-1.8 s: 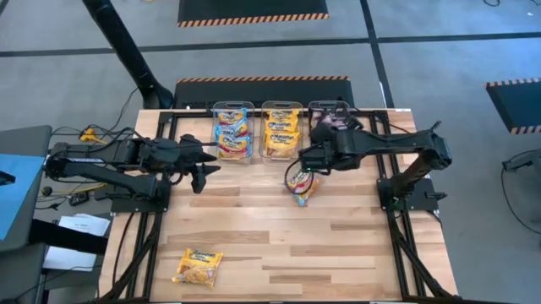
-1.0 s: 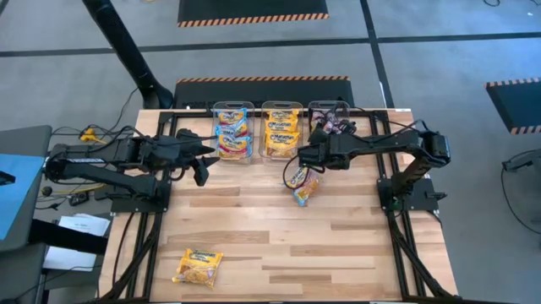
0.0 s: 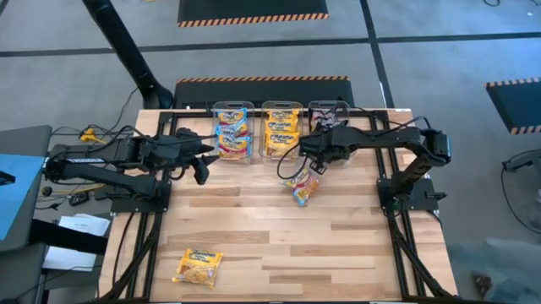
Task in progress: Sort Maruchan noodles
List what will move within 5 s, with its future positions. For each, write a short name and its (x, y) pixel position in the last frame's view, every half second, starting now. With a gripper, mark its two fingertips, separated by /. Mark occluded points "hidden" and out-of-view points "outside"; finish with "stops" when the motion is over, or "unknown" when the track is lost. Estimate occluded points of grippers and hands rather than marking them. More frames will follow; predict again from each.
robot's left gripper: (215, 148)/(220, 155) (214, 144)/(218, 151) (213, 140)/(218, 147) (212, 139)/(217, 146) (212, 139)/(218, 146) (211, 137)/(218, 145) (214, 187)/(215, 193) (194, 227)/(193, 235) (183, 247)/(183, 256) (188, 250)/(189, 260) (198, 259)/(200, 269)
robot's right gripper: (328, 150)/(331, 145) (330, 141)/(335, 136) (328, 147)/(332, 142) (325, 155)/(328, 150) (327, 148)/(331, 143) (330, 147)/(335, 143) (328, 157)/(333, 153) (326, 169)/(331, 166) stops

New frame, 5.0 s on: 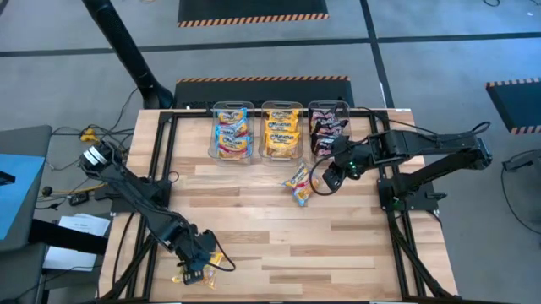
yellow noodle packet: (198, 267) (197, 269) (204, 272) (220, 255) (235, 240) (248, 233) (257, 225) (267, 214) (277, 199) (280, 190) (280, 186)
robot's left gripper: (198, 259)/(200, 269) (199, 262)/(201, 273) (205, 259)/(206, 265) (222, 243)/(222, 243) (237, 235)/(237, 235) (247, 227)/(247, 227) (254, 225)/(254, 225) (262, 212)/(262, 212) (273, 194)/(273, 194) (276, 184)/(276, 184) (278, 177)/(278, 177)
robot's right gripper: (324, 173)/(329, 168) (325, 173)/(329, 168) (325, 173)/(329, 168) (324, 173)/(328, 168) (319, 175)/(324, 171) (317, 174)/(321, 171) (312, 173)/(318, 169) (304, 173)/(310, 170) (290, 178)/(295, 177) (286, 177)/(291, 176) (282, 174)/(288, 172)

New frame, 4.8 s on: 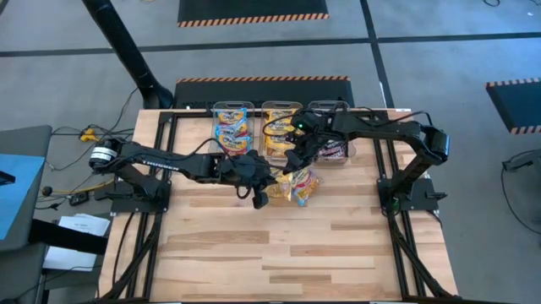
yellow noodle packet: (279, 187) (280, 185) (282, 184) (280, 175) (283, 145) (284, 126) (283, 128) (282, 134) (282, 140) stops
robot's left gripper: (277, 180)/(277, 180) (279, 175)/(279, 175) (278, 173)/(278, 173) (278, 165)/(278, 165) (263, 142)/(263, 142) (260, 137)/(260, 137) stops
robot's right gripper: (282, 175)/(288, 174) (282, 174)/(288, 173) (283, 175)/(283, 174) (286, 173)/(286, 173) (294, 142)/(294, 142) (297, 117)/(297, 117) (291, 130)/(291, 130) (287, 140)/(288, 139) (290, 147)/(293, 141) (291, 142)/(296, 134) (286, 150)/(288, 143)

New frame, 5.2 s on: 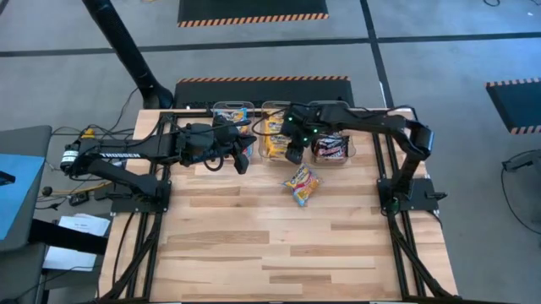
blue noodle packet: (302, 185) (302, 185) (302, 185) (302, 185) (302, 185) (302, 185) (302, 185) (302, 185) (301, 185) hidden (274, 191)
robot's left gripper: (256, 137)/(256, 137) (255, 135)/(255, 135) (255, 135)/(255, 135) (253, 134)/(253, 134) (244, 133)/(244, 133) (239, 141)/(241, 147) (235, 149)/(235, 156) stops
robot's right gripper: (286, 154)/(289, 148) (285, 152)/(287, 147) (281, 147)/(283, 143) (294, 140)/(296, 135) (308, 165)/(311, 155) (306, 182)/(312, 172) (303, 191)/(310, 182) (302, 188)/(309, 178) (305, 189)/(306, 187) (299, 196)/(299, 195) (282, 200)/(282, 200)

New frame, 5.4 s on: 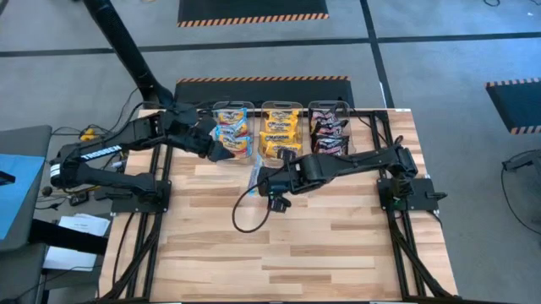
blue noodle packet: (263, 177) (257, 167) (253, 166) (250, 169) (248, 171) (245, 171) (239, 173) (236, 157) (231, 139) (228, 135) (232, 143)
robot's left gripper: (230, 153)/(234, 155) (239, 154)/(245, 155) (242, 151)/(248, 150) (242, 156)/(247, 155) (242, 157)/(247, 158) (244, 157)/(245, 158) (241, 160)/(241, 160) (239, 149)/(239, 149) (230, 128)/(230, 128) (229, 129)/(229, 129) (233, 138)/(233, 138)
robot's right gripper: (271, 181)/(271, 181) (265, 166)/(265, 166) (263, 168)/(263, 168) (258, 171)/(258, 171) (253, 166)/(253, 166) (253, 167)/(253, 167) (252, 171)/(256, 162) (259, 157)/(264, 145) (271, 135)/(276, 124) (279, 128)/(284, 118) (279, 126)/(285, 116)

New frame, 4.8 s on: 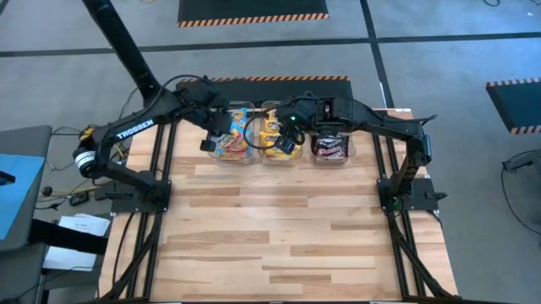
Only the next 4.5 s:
robot's left gripper: (232, 133)/(232, 133) (235, 146)/(235, 146) (239, 147)/(239, 147) (241, 144)/(240, 148) (242, 138)/(241, 143) (238, 138)/(238, 143) (239, 144)/(239, 148) (244, 142)/(244, 147) (245, 135)/(246, 139) (243, 137)/(244, 142)
robot's right gripper: (279, 126)/(285, 116) (279, 126)/(285, 116) (280, 126)/(285, 116) (281, 127)/(287, 117) (281, 127)/(287, 117) (283, 127)/(289, 117) (284, 124)/(290, 115) (284, 124)/(289, 115) (284, 125)/(290, 115) (291, 128)/(296, 118)

